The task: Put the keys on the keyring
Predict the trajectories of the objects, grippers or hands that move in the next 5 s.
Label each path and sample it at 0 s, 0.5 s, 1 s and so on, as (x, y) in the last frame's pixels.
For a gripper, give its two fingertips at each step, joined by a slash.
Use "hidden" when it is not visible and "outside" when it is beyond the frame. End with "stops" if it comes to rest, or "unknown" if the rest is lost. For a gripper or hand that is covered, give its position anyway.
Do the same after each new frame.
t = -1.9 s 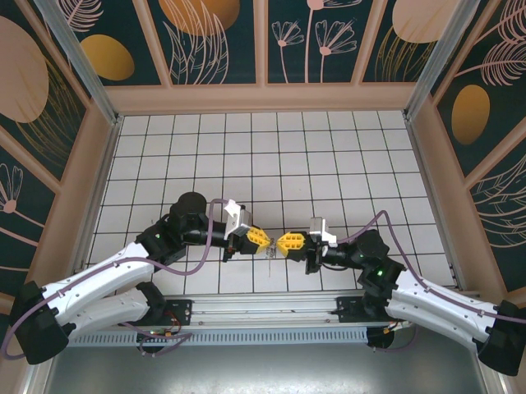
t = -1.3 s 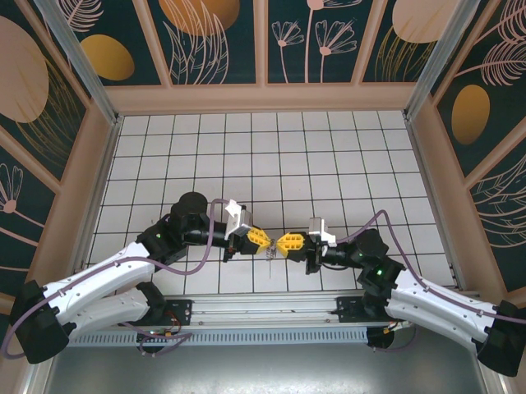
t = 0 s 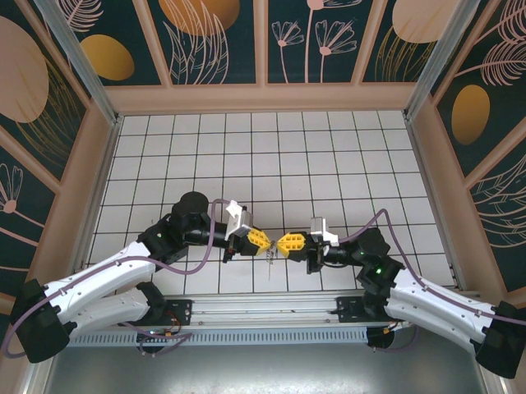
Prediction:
robot's right gripper: (278, 244)/(278, 244) (277, 244)/(277, 244) (276, 244)/(276, 244) (276, 245)/(276, 245) (276, 245)/(276, 245) (276, 246)/(276, 246) (276, 250)/(276, 244) (283, 243)/(284, 233) (268, 242)/(269, 234) (267, 242)/(267, 238) (266, 240)/(266, 240)

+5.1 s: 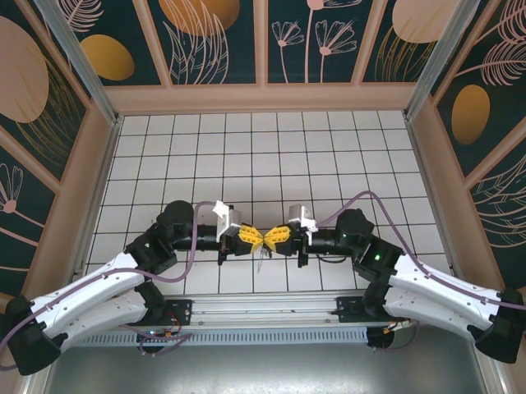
metal keyring holder with rings: (261, 255) (263, 257) (264, 258) (261, 260) (261, 259) (260, 262) (262, 263) (261, 263) (260, 263) (260, 266) (258, 273)
robot's right gripper: (266, 239)/(266, 239) (265, 241)/(265, 241) (264, 245)/(264, 240) (263, 245)/(263, 245) (265, 243)/(265, 243) (262, 246)/(262, 246) (264, 249)/(264, 245) stops

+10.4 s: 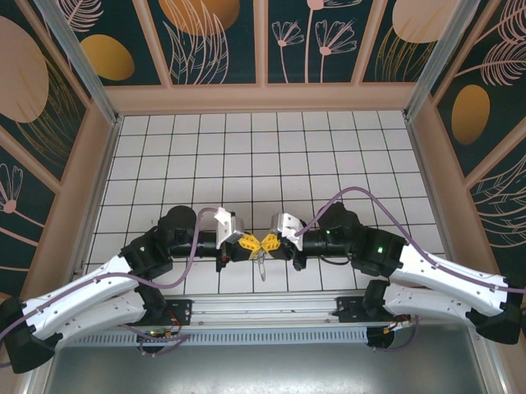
robot's right gripper: (263, 246)/(263, 246) (265, 253)/(266, 243) (264, 247)/(264, 247) (261, 247)/(261, 247) (269, 247)/(270, 238) (263, 245)/(265, 237) (262, 249)/(263, 239) (263, 249)/(264, 238) (263, 250)/(265, 240) (263, 252)/(264, 242) (262, 250)/(262, 249)

